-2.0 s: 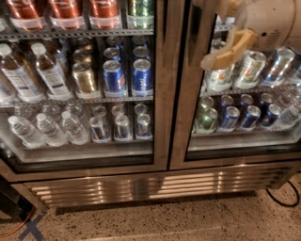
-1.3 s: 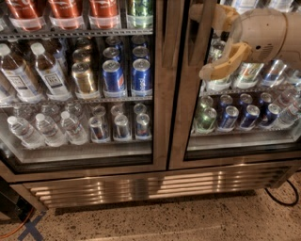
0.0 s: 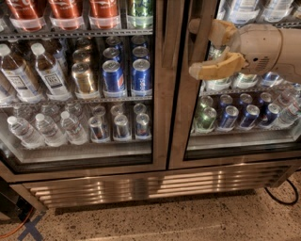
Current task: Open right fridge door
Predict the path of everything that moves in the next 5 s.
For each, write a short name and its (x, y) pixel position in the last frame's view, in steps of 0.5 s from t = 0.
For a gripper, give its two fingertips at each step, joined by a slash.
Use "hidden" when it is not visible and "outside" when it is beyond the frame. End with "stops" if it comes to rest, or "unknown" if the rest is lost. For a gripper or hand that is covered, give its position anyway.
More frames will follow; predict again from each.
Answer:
steel-framed glass fridge door: (240, 82) (240, 82) (240, 82) (240, 82) (240, 82) (240, 83) (241, 85) (242, 87) (242, 88) stops
robot gripper: (190, 71)/(190, 26) (187, 55)/(189, 27) (189, 44)/(189, 28) (189, 42)/(189, 28) (190, 39)/(190, 31) (190, 38)/(189, 33) (188, 41)/(188, 37) (190, 40)/(190, 37) (190, 41)/(190, 37) (192, 42)/(192, 38) (195, 44)/(195, 40)

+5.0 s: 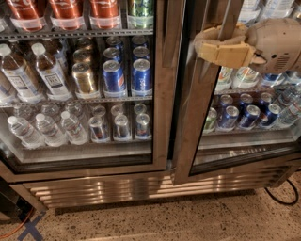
steel-framed glass fridge door: (243, 89) (244, 91) (245, 92) (245, 93) (245, 94) stops
robot gripper: (195, 44)/(195, 40) (197, 46)/(197, 42) (199, 48)/(199, 44) (203, 50)/(204, 45) (205, 50)/(205, 46) (206, 52)/(207, 47) (209, 54)/(210, 48) (210, 54)/(211, 48) (210, 57)/(211, 48) (210, 62)/(210, 48) (210, 67)/(210, 48)

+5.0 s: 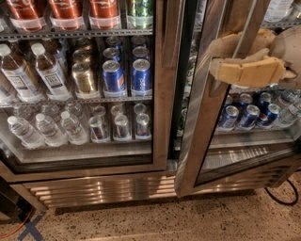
steel-framed glass fridge door: (247, 96) (244, 91) (243, 88) (246, 93) (250, 99) (255, 104) (258, 108) stops
robot gripper: (210, 67)/(210, 48) (221, 88)/(225, 34) (227, 95)/(230, 25) (251, 98)/(258, 19) (289, 104)/(299, 21) outside outside outside outside outside outside

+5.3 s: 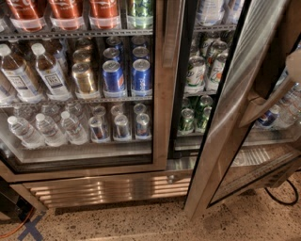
steel-framed glass fridge door: (258, 108) (258, 108) (258, 108) (259, 109) (259, 109) (261, 111) (262, 112) (263, 114) (264, 115) (264, 117) (266, 119)
robot gripper: (287, 64)/(299, 42) (292, 45)/(299, 28) outside outside outside outside outside outside outside outside outside

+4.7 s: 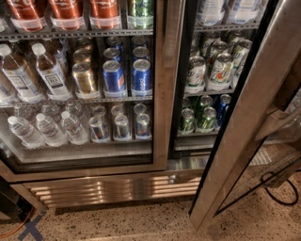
steel-framed glass fridge door: (265, 118) (266, 120) (267, 122) stops

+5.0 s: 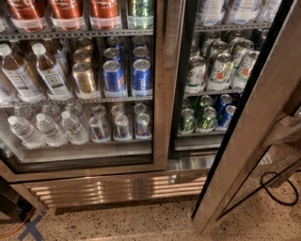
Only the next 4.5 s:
steel-framed glass fridge door: (268, 123) (269, 125) (271, 133) (275, 149) (277, 155) stops

